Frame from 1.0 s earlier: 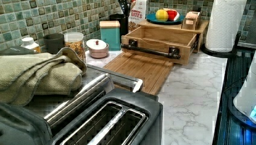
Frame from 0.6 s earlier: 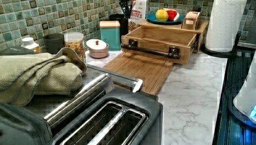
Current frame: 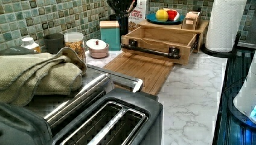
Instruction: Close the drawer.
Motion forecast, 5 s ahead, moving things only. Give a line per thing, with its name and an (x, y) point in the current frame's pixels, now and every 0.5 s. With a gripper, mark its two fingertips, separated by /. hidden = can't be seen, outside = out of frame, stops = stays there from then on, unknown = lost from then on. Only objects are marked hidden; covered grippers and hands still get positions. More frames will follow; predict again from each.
wooden drawer with black handle: (160, 44) (160, 44) (160, 44) (160, 44) (161, 42) (165, 39) (169, 36) (170, 35) stops
black robot gripper: (123, 28)/(121, 26) (127, 40)/(125, 39) (134, 47)/(132, 46) (141, 55)/(140, 54) (147, 57)/(146, 56) (152, 52)/(151, 51) (158, 47)/(156, 46) (161, 45)/(159, 43) stops

